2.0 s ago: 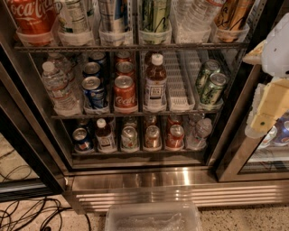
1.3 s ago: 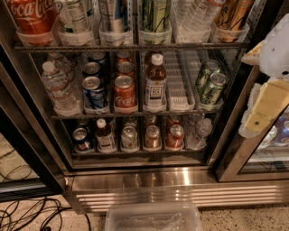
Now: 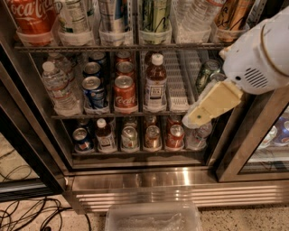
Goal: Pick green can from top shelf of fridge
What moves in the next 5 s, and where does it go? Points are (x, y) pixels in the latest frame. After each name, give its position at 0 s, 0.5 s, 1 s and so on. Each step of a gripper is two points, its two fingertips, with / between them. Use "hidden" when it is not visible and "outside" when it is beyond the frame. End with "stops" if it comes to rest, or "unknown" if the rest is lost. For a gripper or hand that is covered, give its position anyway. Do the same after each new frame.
robot gripper: (187, 124)/(220, 54) (156, 126)/(198, 68) (135, 110)/(185, 63) (133, 80)/(198, 37) (133, 54)/(217, 14) (132, 55)/(218, 13) (133, 52)/(211, 9) (137, 42)/(184, 15) (130, 42)/(166, 19) (122, 39)/(167, 12) (120, 30)/(169, 6)

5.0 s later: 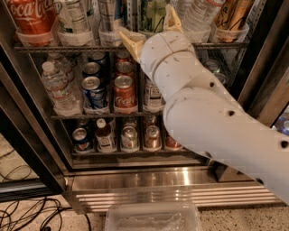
robot gripper: (120, 30)/(169, 6) (124, 21)/(173, 4) (128, 13)/(176, 1) (131, 7)/(180, 0) (133, 6)/(182, 0) (134, 8)/(181, 0) (134, 9)/(181, 0) (134, 11)/(181, 0) (134, 12)/(180, 0) (135, 11)/(177, 0) (135, 11)/(174, 0)

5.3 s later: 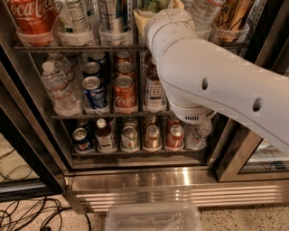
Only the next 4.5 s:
green soda can: (155, 16) (155, 10) (155, 5) (157, 4) (164, 13) (172, 25) (174, 56) (170, 88) (162, 101) (148, 118)
robot gripper: (135, 10)/(172, 0) (135, 5)/(172, 0) (134, 0)/(172, 0) (135, 0)/(173, 0) (144, 2)/(182, 0) (150, 18)/(190, 9) (151, 53)/(190, 40) (148, 87)/(185, 71) (143, 102)/(178, 83) (129, 119)/(163, 100)

